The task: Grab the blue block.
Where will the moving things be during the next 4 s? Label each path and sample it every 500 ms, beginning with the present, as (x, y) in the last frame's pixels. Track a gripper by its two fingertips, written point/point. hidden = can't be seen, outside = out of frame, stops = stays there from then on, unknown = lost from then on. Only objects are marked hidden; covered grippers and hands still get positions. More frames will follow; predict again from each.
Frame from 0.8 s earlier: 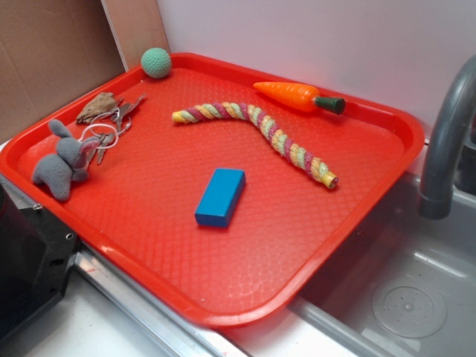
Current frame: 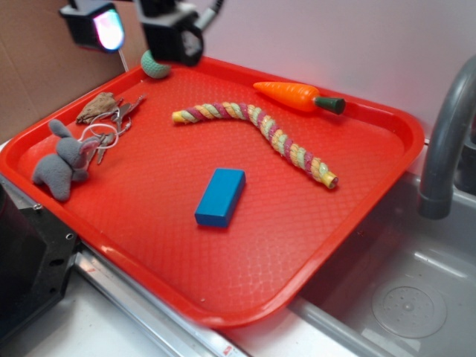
blue block: (220, 197) (220, 197) (220, 197) (220, 197) (203, 197) (203, 198) (203, 199) (200, 188) (177, 120)
robot's right gripper: (117, 43)/(177, 49) (139, 56)/(201, 69) (182, 148)/(237, 169) (227, 181)/(287, 199) (194, 190)/(253, 204) (177, 181)/(236, 194) (192, 194)/(248, 205) (198, 202)/(242, 210) (187, 120)/(221, 137)

